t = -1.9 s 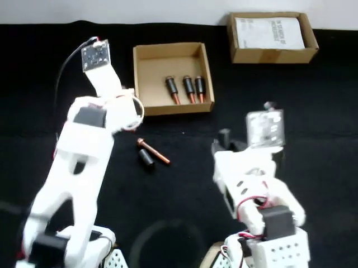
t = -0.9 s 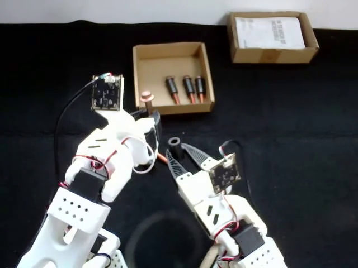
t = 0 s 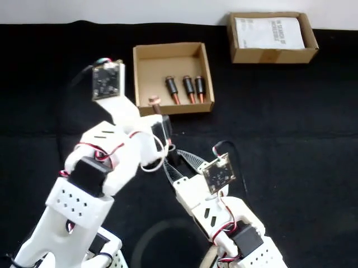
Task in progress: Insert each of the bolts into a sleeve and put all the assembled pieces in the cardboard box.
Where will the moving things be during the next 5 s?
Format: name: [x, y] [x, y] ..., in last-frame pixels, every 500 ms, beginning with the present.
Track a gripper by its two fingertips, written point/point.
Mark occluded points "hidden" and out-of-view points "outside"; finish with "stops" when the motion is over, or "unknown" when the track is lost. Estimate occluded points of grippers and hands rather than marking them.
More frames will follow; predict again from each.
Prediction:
copper bolt: [161, 120] [165, 127] [166, 131] [167, 134] [182, 138] [201, 142] [233, 95] [205, 70] hidden hidden hidden
black sleeve: [172, 155] [174, 159] [174, 159] [174, 159] [186, 151] [202, 142] [233, 93] hidden hidden hidden hidden
copper bolt with black sleeve: [173, 90] [173, 90] [173, 90] [173, 90] [173, 90] [173, 90] [173, 90] [173, 90] [168, 94] [161, 100] [160, 105]
left gripper: [156, 116]/[167, 116] [159, 121]/[169, 122] [160, 125]/[171, 126] [162, 129]/[173, 130] [167, 132]/[195, 140] [173, 134]/[224, 150] [132, 122]/[178, 120] [108, 151]/[129, 148] [101, 168]/[111, 167] [101, 169]/[111, 168] [84, 172]/[93, 170]
right gripper: [164, 157]/[177, 150] [165, 161]/[179, 155] [165, 162]/[179, 155] [166, 162]/[179, 155] [177, 151]/[192, 146] [192, 137]/[209, 135] [222, 89]/[239, 90] [197, 70]/[210, 69] [177, 72]/[189, 69] [171, 83]/[185, 79] [161, 83]/[178, 78]

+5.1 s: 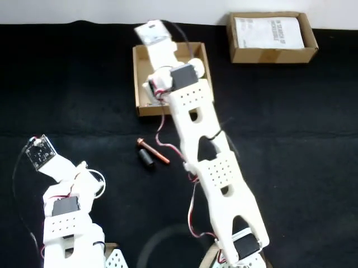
left gripper: [82, 173]/[90, 170] [82, 173]/[90, 170] [82, 173]/[90, 170] [82, 173]/[90, 170] [82, 173]/[90, 170] [82, 173]/[90, 170] [96, 152]/[107, 149] [127, 140]/[142, 134] [143, 147]/[162, 138] [147, 153]/[163, 145] [148, 153]/[159, 148]
right gripper: [160, 83]/[177, 78] [147, 132]/[165, 124] [141, 156]/[158, 147] [140, 158]/[157, 149] [140, 161]/[155, 153] [141, 162]/[152, 156] [154, 132]/[165, 126] [187, 116]/[199, 113] [203, 110]/[215, 108] [208, 110]/[220, 109] [211, 111]/[223, 109]

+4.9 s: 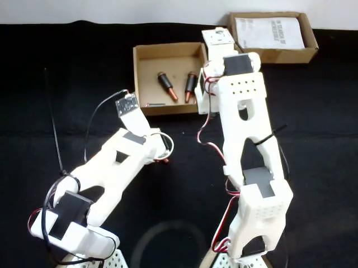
copper bolt: [153, 150] [154, 147] [141, 128] [125, 105] [120, 124] [123, 155] [126, 169] [131, 171] [133, 162] [133, 147] [134, 131]
left gripper: [148, 154]/[159, 148] [149, 150]/[158, 146] [136, 129]/[145, 127] [120, 105]/[130, 104] [115, 125]/[125, 125] [118, 157]/[128, 157] [122, 168]/[131, 168] [126, 167]/[136, 167] [128, 156]/[138, 155] [128, 138]/[138, 138] [128, 121]/[138, 121]
right gripper: [211, 111]/[223, 109] [211, 111]/[223, 109] [211, 111]/[223, 109] [211, 111]/[223, 109] [211, 111]/[223, 109] [211, 111]/[223, 109] [211, 111]/[223, 109] [211, 111]/[223, 109] [213, 110]/[224, 108] [215, 107]/[226, 106] [217, 105]/[228, 104]

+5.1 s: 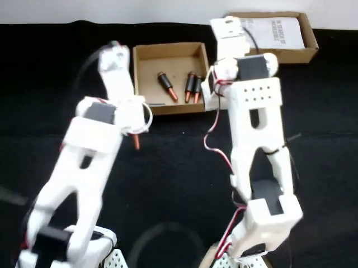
copper bolt: [134, 128] [138, 101] [143, 90] [164, 95] [183, 110] [183, 114] [183, 118] [182, 118] [187, 125] [186, 133] [189, 143]
black sleeve: hidden hidden [208, 152] [202, 160] [194, 165] [192, 157] [191, 154] [190, 151] [189, 152] [187, 147] [190, 145]
left gripper: [128, 118]/[138, 117] [131, 91]/[144, 91] [134, 79]/[149, 78] [156, 83]/[171, 83] [176, 98]/[190, 100] [175, 102]/[189, 104] [175, 105]/[188, 107] [175, 105]/[189, 107] [180, 112]/[192, 114] [180, 119]/[192, 122] [181, 125]/[203, 129]
right gripper: [217, 104]/[229, 103] [221, 106]/[236, 105] [200, 145]/[218, 140] [191, 160]/[210, 156] [182, 165]/[201, 160] [181, 157]/[199, 152] [180, 155]/[198, 149] [178, 152]/[196, 146] [177, 154]/[194, 146] [178, 147]/[194, 139] [180, 144]/[197, 136]

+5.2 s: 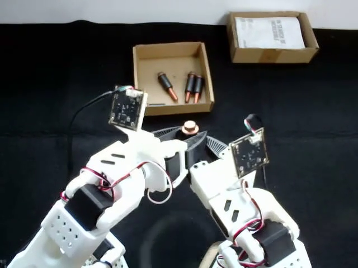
copper bolt: [168, 87] [168, 87] [168, 87] [168, 87] [168, 87] [168, 87] [164, 87] [159, 88] stops
black sleeve: [166, 83] [166, 83] [166, 83] [166, 83] [166, 83] [166, 83] [161, 83] [157, 84] stops
copper bolt: [191, 147] [192, 146] [191, 148] [191, 95] [186, 72] [183, 80] [180, 86] [175, 89] [169, 89] stops
black sleeve: [191, 145] [192, 142] [190, 143] [190, 90] hidden [182, 79] [179, 82] [174, 85] [168, 85] stops
left gripper: [182, 127]/[207, 132] [186, 119]/[233, 135] [124, 95]/[154, 92] [101, 156]/[112, 155] [105, 176]/[114, 174] [106, 179]/[115, 178] stops
right gripper: [181, 143]/[199, 135] [182, 140]/[200, 133] [180, 140]/[197, 136] [178, 91]/[197, 87] [179, 72]/[192, 69] [178, 79]/[189, 77] [176, 80]/[190, 77] [177, 74]/[196, 71] [195, 52]/[220, 50] [234, 22]/[269, 20] [279, 15]/[341, 22]

